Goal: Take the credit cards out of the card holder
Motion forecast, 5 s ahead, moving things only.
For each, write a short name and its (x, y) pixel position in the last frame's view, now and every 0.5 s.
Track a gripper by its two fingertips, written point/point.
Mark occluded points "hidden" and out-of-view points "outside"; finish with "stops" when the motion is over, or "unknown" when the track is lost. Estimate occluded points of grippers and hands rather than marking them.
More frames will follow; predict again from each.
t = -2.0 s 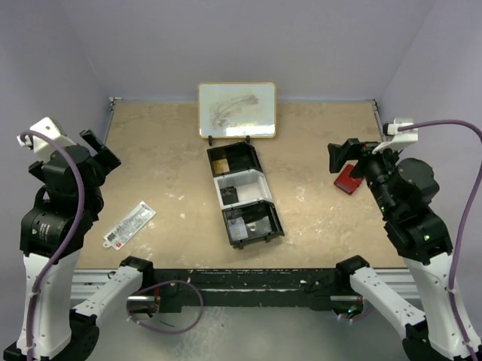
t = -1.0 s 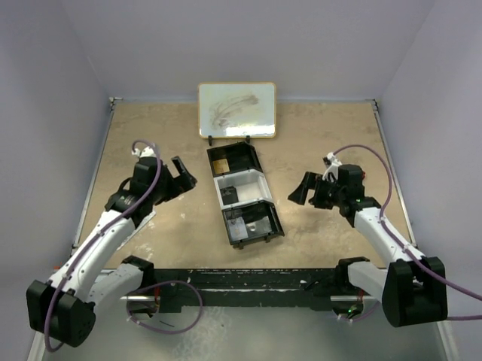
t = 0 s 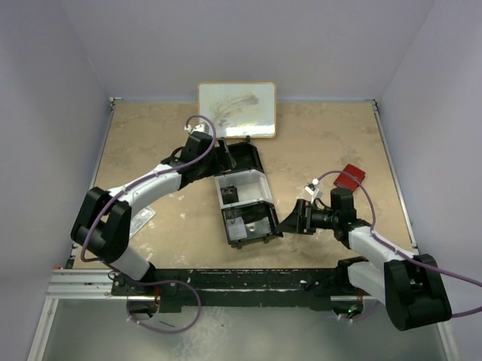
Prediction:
black and white three-compartment tray: (246, 194) (246, 195) (247, 198) (246, 198) (246, 198) (246, 198) (246, 198) (244, 192) (245, 181) (251, 172) (256, 165)
gold card: hidden (235, 164) (253, 164) (260, 166) (260, 166) (260, 166) (260, 166) (269, 168) (270, 163) hidden hidden
black card: (230, 195) (233, 193) (239, 190) (239, 190) (240, 190) hidden hidden hidden hidden hidden (254, 159)
silver card: (236, 229) (230, 226) (222, 220) (216, 217) (216, 217) (216, 217) (216, 217) (211, 201) (211, 186) (217, 174) (221, 164)
robot's left gripper: (214, 171)/(235, 164) (224, 166)/(245, 162) (244, 159)/(263, 156) (239, 153)/(261, 151) (186, 150)/(212, 142) (159, 195)/(181, 181) (159, 202)/(181, 188) (161, 202)/(184, 188) (165, 201)/(187, 188) stops
robot's right gripper: (276, 228)/(285, 229) (268, 238)/(277, 238) (252, 235)/(262, 234) (252, 218)/(266, 212) (247, 204)/(261, 194) (234, 211)/(244, 200) (229, 204)/(236, 199) (225, 190)/(230, 188) (229, 171)/(234, 170) (236, 157)/(242, 157) (231, 153)/(242, 153)

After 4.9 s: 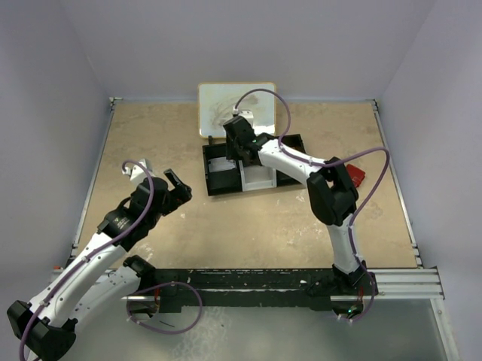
red card holder: (349, 179) (349, 179) (349, 179) (344, 178) (318, 193) (316, 194) (311, 195) (304, 196) (298, 196) (298, 196) (287, 205)
robot's left gripper: (167, 202)/(189, 188) (168, 202)/(189, 189) (167, 203)/(189, 190) (165, 204)/(187, 192) (171, 206)/(193, 195) (177, 208)/(198, 197) (181, 209)/(202, 199) (185, 211)/(205, 201) stops
robot's right gripper: (231, 153)/(242, 153) (281, 124)/(301, 128) (359, 158)/(378, 173) (347, 170)/(356, 178) (328, 191)/(332, 193) (319, 191)/(333, 200) (322, 185)/(333, 190) (313, 196)/(313, 196) (313, 186)/(320, 189) (313, 182)/(318, 184) (302, 191)/(307, 193)

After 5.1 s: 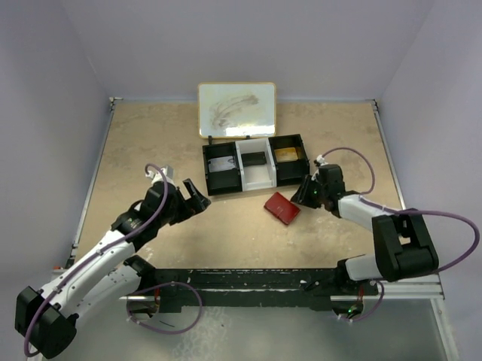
red card holder: (282, 208) (261, 226) (260, 226) (253, 226) (251, 227) (249, 228) (246, 229) (246, 229) (245, 230) (248, 229) hidden
robot's left gripper: (189, 211)/(210, 202) (213, 219)/(233, 213) (238, 224)/(256, 219) (243, 227)/(255, 223) (245, 227)/(251, 226) (242, 225)/(246, 224) (229, 226)/(240, 224) (226, 230)/(239, 227) (235, 230)/(247, 227) (242, 229)/(245, 229) (236, 224)/(239, 224)
robot's right gripper: (291, 200)/(296, 201) (273, 216)/(280, 217) (267, 229)/(271, 229) (261, 229)/(263, 229) (260, 231)/(261, 231) (258, 233)/(261, 233) (259, 221)/(265, 221) (255, 224)/(259, 224) (253, 224)/(254, 224) (254, 224)/(256, 224) (264, 217)/(274, 217)

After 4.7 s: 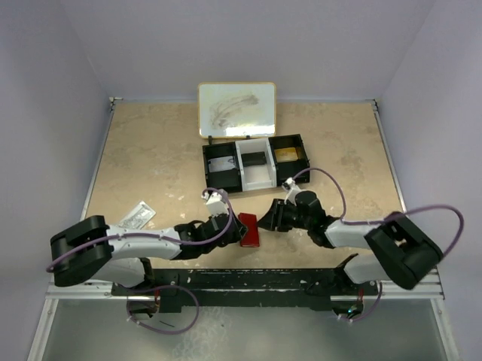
robot's left gripper: (243, 228)/(246, 227) (236, 224)/(240, 224) (239, 227)/(250, 230) (241, 227)/(259, 230) (219, 224)/(236, 223) (219, 228)/(235, 225) (216, 228)/(231, 224) (217, 231)/(232, 227) (217, 232)/(232, 228) (221, 235)/(237, 232) (221, 235)/(237, 232)
robot's right gripper: (257, 223)/(263, 224) (273, 215)/(282, 217) (283, 218)/(294, 223) (284, 218)/(296, 223) (268, 225)/(277, 227) (256, 222)/(263, 220) (249, 237)/(257, 234) (249, 238)/(257, 234) (250, 235)/(252, 234) (249, 232)/(251, 232) (259, 234)/(264, 234)

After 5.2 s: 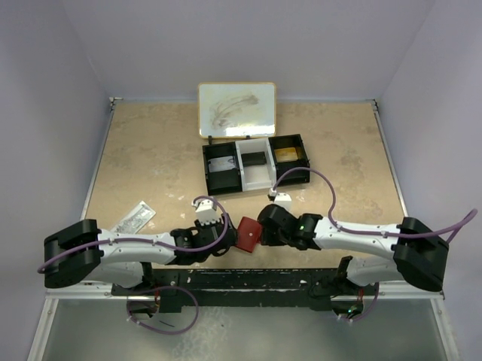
red card holder: (248, 235) (248, 235) (249, 235) (249, 235) (248, 235) (248, 235) (247, 234) (244, 229) (239, 226) (240, 227) (248, 228)
robot's left gripper: (222, 234)/(237, 232) (222, 234)/(238, 231) (223, 234)/(239, 231) (224, 235)/(240, 233) (225, 232)/(240, 229) (221, 232)/(237, 229) (221, 232)/(237, 229) (215, 229)/(233, 225) (207, 228)/(225, 223) (213, 228)/(234, 225) (226, 224)/(245, 222)
robot's right gripper: (261, 238)/(268, 238) (262, 238)/(268, 239) (265, 229)/(272, 231) (260, 235)/(273, 237) (251, 228)/(264, 230) (259, 239)/(268, 240) (263, 239)/(264, 239) (258, 224)/(258, 224) (243, 218)/(243, 218) (265, 228)/(265, 228) (275, 230)/(275, 230)

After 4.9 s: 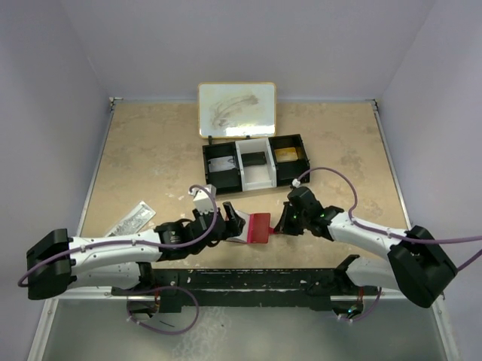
robot's left gripper: (224, 224)/(244, 221) (234, 228)/(252, 226) (255, 229)/(267, 228) (258, 234)/(267, 233) (256, 236)/(264, 235) (242, 229)/(251, 230) (231, 218)/(240, 218) (232, 222)/(240, 222) (233, 225)/(239, 225) stops
robot's right gripper: (275, 230)/(275, 230) (275, 231)/(275, 231) (274, 230)/(274, 230) (271, 212)/(276, 213) (256, 213)/(257, 213) (258, 224)/(259, 225) (258, 222)/(260, 222) (254, 225)/(256, 225) (249, 228)/(251, 228) stops

